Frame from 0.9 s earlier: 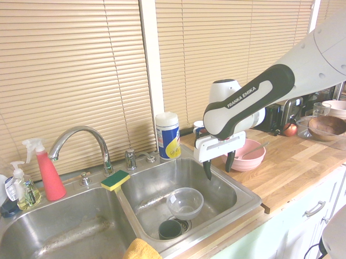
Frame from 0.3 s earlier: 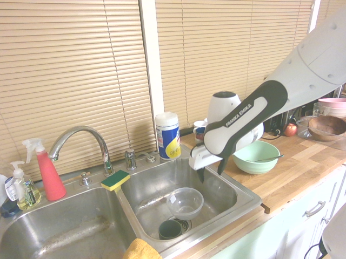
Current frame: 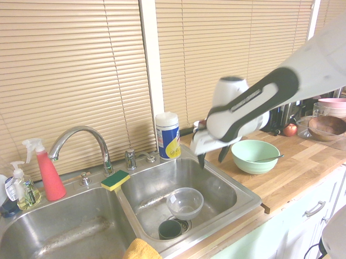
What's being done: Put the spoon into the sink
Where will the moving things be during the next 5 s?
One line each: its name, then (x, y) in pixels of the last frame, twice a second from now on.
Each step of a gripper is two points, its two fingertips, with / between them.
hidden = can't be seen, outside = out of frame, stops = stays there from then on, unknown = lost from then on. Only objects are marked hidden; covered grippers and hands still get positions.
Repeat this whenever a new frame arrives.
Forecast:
metal spoon: (264, 160) (264, 160) (264, 160) (264, 160) (264, 160) (262, 159) (263, 160) (265, 151) (268, 140) (233, 153) (198, 167)
robot gripper: (202, 169)/(220, 162) (222, 162)/(240, 155) (242, 155)/(259, 148) (255, 161)/(272, 154) (264, 159)/(274, 154) (266, 161)/(271, 159) (264, 161)/(267, 160) (265, 153)/(268, 151) (265, 136)/(268, 135) (229, 151)/(232, 149) (193, 165)/(196, 164)

